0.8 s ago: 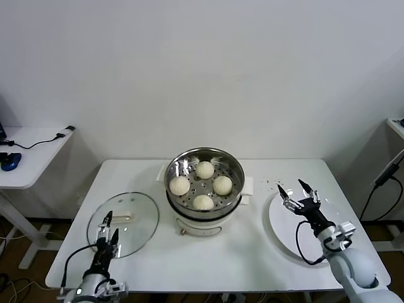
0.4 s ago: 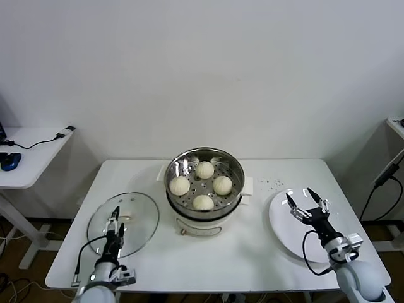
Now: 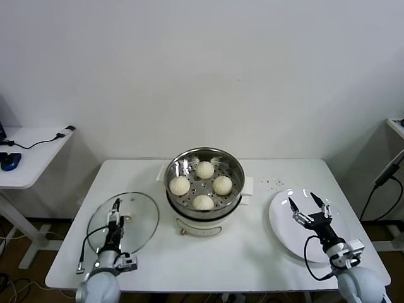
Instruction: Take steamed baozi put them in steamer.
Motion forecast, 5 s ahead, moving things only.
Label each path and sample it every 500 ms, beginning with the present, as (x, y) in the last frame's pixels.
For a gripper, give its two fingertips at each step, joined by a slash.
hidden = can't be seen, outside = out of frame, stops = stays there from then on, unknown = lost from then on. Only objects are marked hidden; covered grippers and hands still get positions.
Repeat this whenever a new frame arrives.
glass lid with white handle: (123, 225) (124, 222) (124, 221) (117, 217) (95, 208) (119, 188) (160, 176) (206, 173) (209, 177) (205, 178) (205, 179)
left gripper: (119, 198)/(122, 216) (117, 196)/(121, 214) (120, 199)/(120, 209) (113, 196)/(113, 204) (90, 183)/(91, 191) (115, 162)/(116, 171) (156, 150)/(157, 159) (202, 149)/(203, 157) (208, 153)/(208, 161) (203, 154)/(203, 163) (202, 155)/(202, 164)
right gripper: (288, 197)/(311, 192) (289, 200)/(311, 196) (290, 204)/(312, 200) (292, 203)/(315, 199) (296, 201)/(318, 196) stops

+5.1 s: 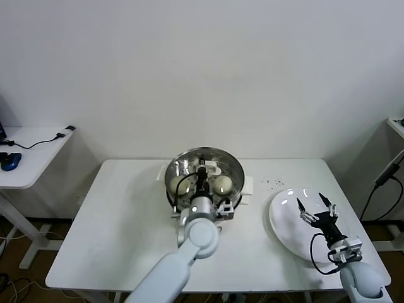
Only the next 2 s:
left gripper: (202, 155)/(202, 165) (200, 151)/(201, 169) (190, 151)/(195, 171) (144, 167)/(162, 185) (118, 187)/(145, 196)

